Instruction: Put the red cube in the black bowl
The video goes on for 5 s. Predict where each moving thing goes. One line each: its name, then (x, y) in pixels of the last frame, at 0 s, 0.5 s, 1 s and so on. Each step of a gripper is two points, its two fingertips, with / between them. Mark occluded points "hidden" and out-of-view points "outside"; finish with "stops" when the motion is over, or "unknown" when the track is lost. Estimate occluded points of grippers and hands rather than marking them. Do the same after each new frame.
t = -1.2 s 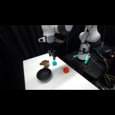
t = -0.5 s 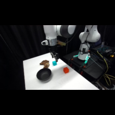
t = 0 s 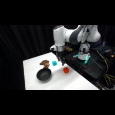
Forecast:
red cube: (66, 70) (66, 70) (66, 70) (66, 70) (66, 70) (66, 70) (65, 66) (61, 63) (55, 62) (48, 63) (47, 67)
gripper: (59, 61)/(63, 65) (62, 63)/(65, 67) (63, 65)/(66, 69) (64, 67)/(67, 71) (65, 68)/(68, 73) (65, 70)/(67, 72) (65, 66)/(67, 68) (62, 62)/(64, 65) (55, 61)/(56, 64) (48, 62)/(49, 64) (44, 65)/(45, 68)

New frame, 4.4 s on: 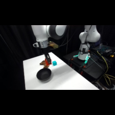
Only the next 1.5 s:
red cube: (48, 62) (47, 66) (45, 70) (44, 74)
gripper: (49, 61)/(50, 64) (44, 64)/(45, 67) (43, 69)/(44, 72) (44, 69)/(46, 73)

